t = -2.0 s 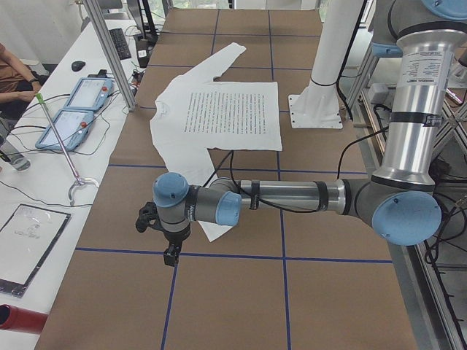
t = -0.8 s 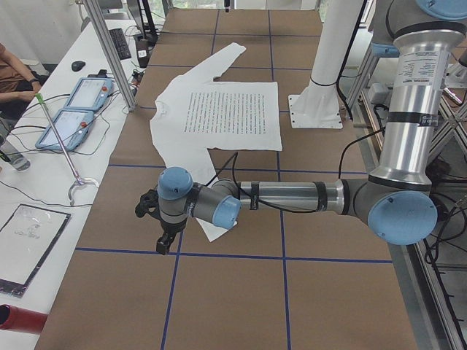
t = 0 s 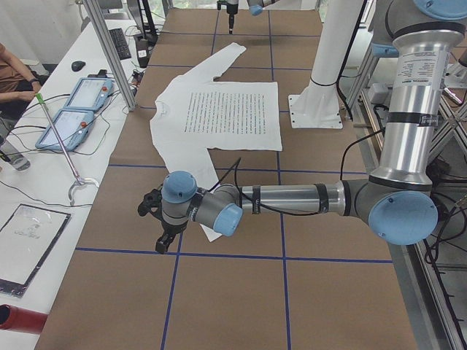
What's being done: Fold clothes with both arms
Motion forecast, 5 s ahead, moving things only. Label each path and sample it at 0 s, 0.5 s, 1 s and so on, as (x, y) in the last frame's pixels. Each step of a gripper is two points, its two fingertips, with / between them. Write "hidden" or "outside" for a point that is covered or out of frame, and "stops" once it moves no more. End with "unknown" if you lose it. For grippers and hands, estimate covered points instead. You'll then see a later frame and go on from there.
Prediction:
robot's right gripper: (231, 35)/(232, 29) (235, 43)/(234, 37) (237, 47)/(236, 40) (238, 48)/(237, 42) (237, 48)/(237, 45) (235, 45)/(235, 45) (229, 38)/(229, 38) (215, 47)/(215, 47) (206, 50)/(206, 50) (207, 65)/(207, 65) (201, 97)/(201, 97)

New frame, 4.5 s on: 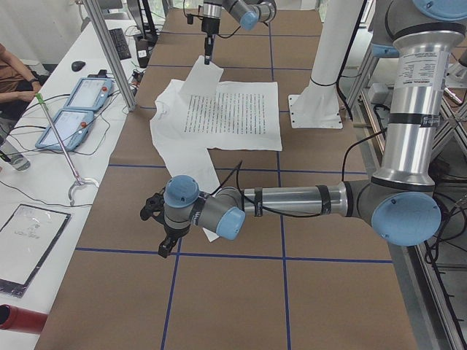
robot's left gripper: (168, 252)/(183, 231) (168, 253)/(183, 231) (168, 253)/(183, 231) (168, 253)/(182, 231) (168, 250)/(180, 227) (192, 236)/(196, 213) (213, 226)/(214, 205) (216, 232)/(217, 212) (215, 239)/(217, 219) (218, 238)/(220, 219) (220, 240)/(222, 220)
robot's right gripper: (207, 66)/(207, 66) (201, 97)/(201, 97) (204, 119)/(204, 119) (206, 127)/(205, 125) (206, 125)/(205, 118) (205, 101)/(207, 92) (208, 70)/(209, 61) (212, 50)/(212, 42) (212, 41)/(211, 33) (212, 38)/(211, 31) (212, 37)/(212, 30)

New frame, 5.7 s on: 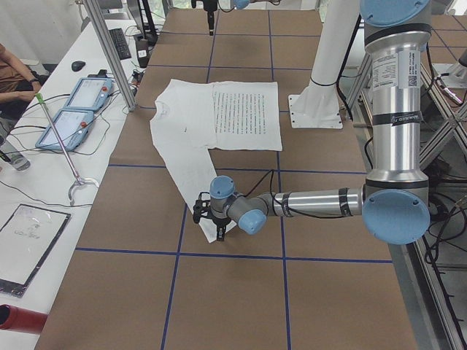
white long-sleeved shirt with black text: (209, 131) (209, 131) (209, 130) (209, 127) (210, 123) (212, 117) (213, 111) (213, 112) (214, 113) stops
robot's left gripper: (221, 240)/(223, 226) (222, 232)/(222, 229) (220, 217)/(221, 217) (211, 185)/(211, 185) (194, 127)/(194, 127) (194, 75)/(194, 74) (204, 51)/(204, 51) (206, 55)/(206, 54) (206, 62)/(206, 62) (216, 72)/(216, 72) (218, 74)/(218, 74)
robot's right gripper: (212, 36)/(212, 29) (213, 36)/(212, 29) (213, 35)/(212, 28) (217, 34)/(217, 27) (226, 32)/(226, 25) (229, 32)/(228, 24) (228, 33)/(227, 25) (227, 34)/(227, 26) stops

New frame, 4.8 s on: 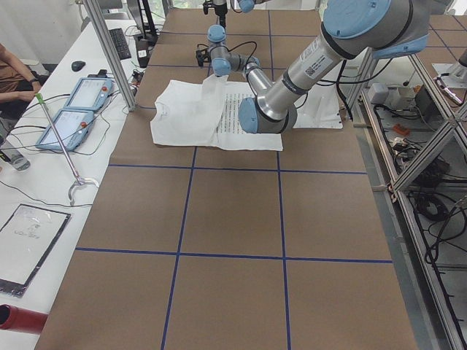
robot's left gripper: (218, 75)/(218, 75) (217, 73)/(216, 69) (216, 76)/(215, 63) (218, 90)/(219, 75) (228, 116)/(230, 101) (236, 126)/(237, 111) stops
robot's right gripper: (225, 36)/(225, 28) (224, 37)/(224, 29) (222, 40)/(222, 32) (226, 54)/(227, 46) (244, 69)/(245, 61) (264, 82)/(265, 74) (269, 85)/(269, 76) (271, 87)/(271, 78) (272, 87)/(272, 79) stops

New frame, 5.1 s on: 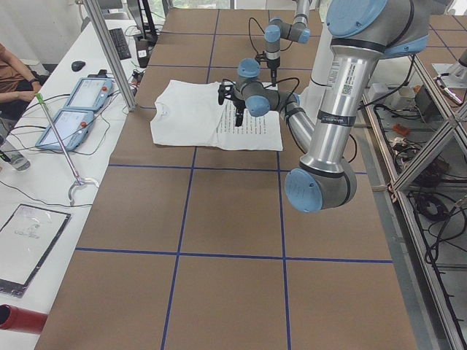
robot's left gripper: (237, 126)/(238, 110) (237, 125)/(238, 110) (237, 126)/(238, 111) (249, 139)/(247, 123) (274, 147)/(270, 134) (284, 152)/(280, 139) (284, 154)/(279, 140) (283, 157)/(278, 144) (282, 156)/(278, 144) stops

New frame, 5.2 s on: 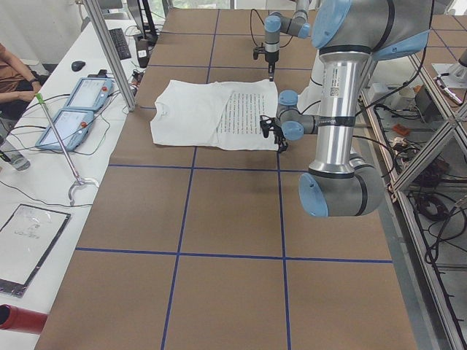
white long-sleeved shirt with black text: (217, 115) (216, 115) (216, 114) (215, 112) (216, 111) (224, 110) (232, 109) (233, 109) (225, 110) (221, 110) (217, 111)
robot's left gripper: (280, 153)/(276, 142) (278, 145)/(277, 141) (275, 139)/(275, 138) (269, 133)/(269, 133) (271, 123)/(271, 123) (294, 112)/(294, 111) (308, 106)/(308, 106) (290, 102)/(290, 101) (267, 95)/(267, 95) (240, 100)/(240, 100) (216, 110)/(216, 109)
robot's right gripper: (272, 82)/(272, 82) (271, 81)/(271, 81) (270, 81)/(270, 81) (268, 77)/(268, 77) (272, 65)/(272, 65) (283, 59)/(283, 59) (288, 53)/(288, 53) (270, 58)/(270, 58) (244, 50)/(244, 50) (222, 46)/(222, 46) (207, 53)/(207, 53)

